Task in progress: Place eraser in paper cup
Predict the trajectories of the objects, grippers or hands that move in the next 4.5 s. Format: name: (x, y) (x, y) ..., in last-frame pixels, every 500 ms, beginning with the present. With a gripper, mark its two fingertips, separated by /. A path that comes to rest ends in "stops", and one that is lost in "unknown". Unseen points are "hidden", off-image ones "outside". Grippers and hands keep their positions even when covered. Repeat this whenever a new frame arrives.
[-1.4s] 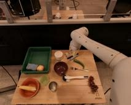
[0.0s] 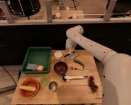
black and white eraser: (69, 54) (68, 54) (64, 55) (62, 55) (61, 54) (60, 55) stops
robot's right gripper: (68, 51)/(67, 51) (66, 51)/(66, 51) (64, 51)/(63, 51) (62, 51)/(61, 50) (60, 50)/(59, 50) (58, 51)/(58, 51) (58, 52)/(57, 52) (58, 52)/(56, 51) (61, 53)/(53, 50) (63, 54)/(52, 49)

